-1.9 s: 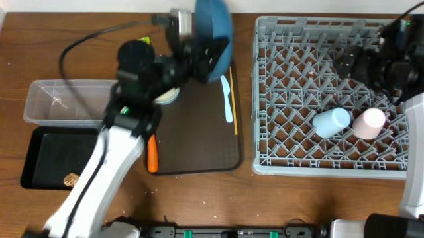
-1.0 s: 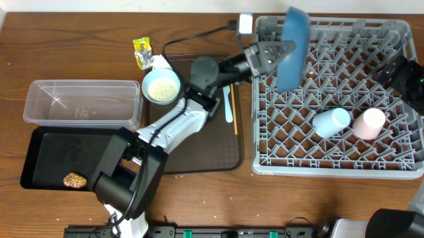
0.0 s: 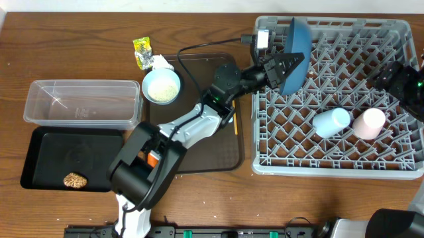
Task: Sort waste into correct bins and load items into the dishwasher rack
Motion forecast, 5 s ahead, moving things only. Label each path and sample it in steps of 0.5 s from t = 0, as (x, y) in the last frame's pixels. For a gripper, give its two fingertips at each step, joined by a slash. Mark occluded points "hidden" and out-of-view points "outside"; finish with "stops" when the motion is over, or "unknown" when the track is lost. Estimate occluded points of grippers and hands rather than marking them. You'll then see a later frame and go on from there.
dark blue plate: (295, 56) (284, 63) (275, 70) (272, 73) (272, 73) (273, 73) (274, 71) (275, 72) (275, 74) (267, 73) (266, 74)
left gripper: (304, 57)/(294, 61) (296, 53)/(287, 59) (289, 55)/(279, 61) (280, 74)/(269, 76) (259, 85)/(251, 84) (258, 95)/(252, 90) (266, 91)/(261, 84) (269, 103)/(264, 96) (278, 114)/(272, 106) (279, 96)/(270, 89) (264, 86)/(258, 79)

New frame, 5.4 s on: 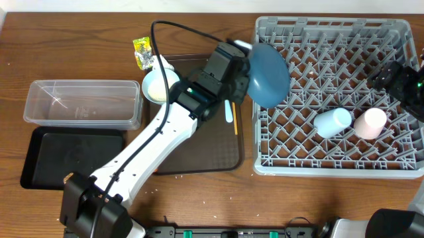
dark blue plate: (268, 75) (269, 73) (274, 69) (270, 75) (267, 76) stops
left gripper: (252, 81)/(248, 74) (255, 86)/(251, 79) (268, 85)/(263, 78) (254, 77)/(250, 71) (221, 79)/(208, 76) (186, 83)/(168, 82) (180, 82)/(165, 81) (183, 79)/(170, 78) (181, 80)/(173, 79) (182, 85)/(178, 84) (187, 91)/(183, 90)
right gripper: (369, 79)/(376, 90) (368, 80)/(375, 91) (368, 81)/(375, 91) (367, 82)/(374, 93) (367, 82)/(374, 93) (363, 81)/(370, 92) (347, 78)/(355, 89) (332, 75)/(341, 87) stops

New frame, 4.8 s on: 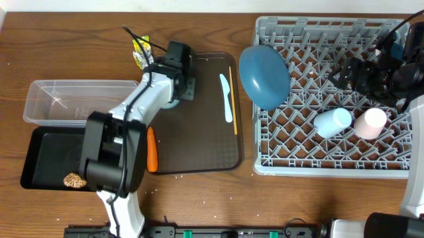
light blue bowl: (166, 91) (170, 96) (98, 123) (77, 139) (72, 141) (73, 141) (80, 144) (81, 147) (79, 147) (76, 145) (75, 145)
white rice: hidden hidden hidden (76, 149) (79, 162) (82, 165) (87, 167) (86, 166) (85, 165) stops
left gripper: (184, 89)/(180, 89) (190, 94)/(186, 93) (111, 113)/(107, 113) (77, 123)/(72, 126) (69, 131)/(64, 134) (71, 135)/(66, 137) (80, 139)/(75, 141) (83, 142)/(78, 144) (82, 143)/(77, 145) (78, 141)/(73, 143) (78, 141)/(73, 143)

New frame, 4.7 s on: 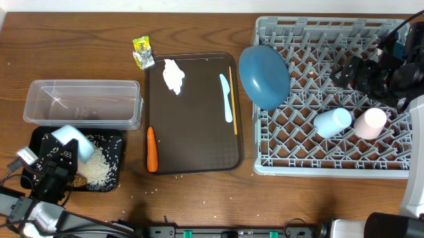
light blue bowl: (74, 143) (76, 146) (68, 140) (70, 136) (71, 132) (99, 118) (170, 113) (221, 115) (249, 115) (269, 115) (284, 115)
left gripper: (76, 139)/(71, 141) (79, 142)/(74, 144) (72, 136)/(67, 138) (74, 133)/(68, 135) (75, 129)/(69, 131) (100, 117)/(95, 118) (167, 116)/(163, 117) (219, 120)/(215, 121) (249, 119)/(244, 120) (271, 118)/(266, 120) (286, 118)/(282, 120)

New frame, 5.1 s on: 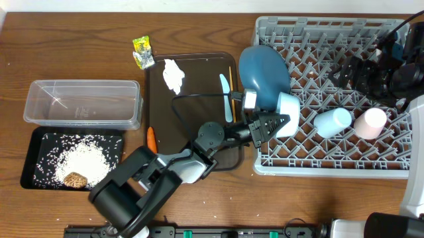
light blue bowl: (288, 115) (291, 118) (297, 120) (292, 121) (288, 123) (285, 124) stops
left gripper: (290, 118)/(285, 120) (293, 120)/(288, 121) (298, 120)/(293, 122) (297, 123)/(291, 124) (297, 126)/(289, 127) (296, 130)/(287, 131) (287, 133)/(275, 135) (248, 133)/(234, 136) (197, 132)/(176, 134) (163, 141)/(144, 140) (168, 144)/(149, 142)

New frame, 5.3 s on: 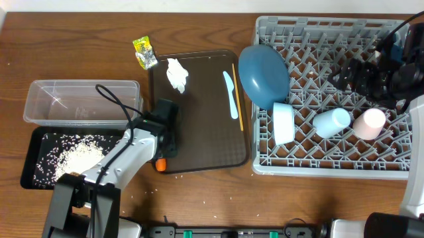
orange carrot: (159, 149) (159, 149) (160, 149) (153, 148) (130, 145) (83, 162) (80, 164) (83, 165) stops
left gripper: (171, 145)/(152, 143) (174, 147)/(154, 143) (174, 147)/(155, 143) (159, 146)/(148, 145) (135, 143)/(125, 143) (84, 157)/(77, 163) (114, 137)/(102, 142) (156, 113)/(139, 115) (178, 99)/(161, 99) (183, 86)/(166, 85) (182, 89)/(168, 87)

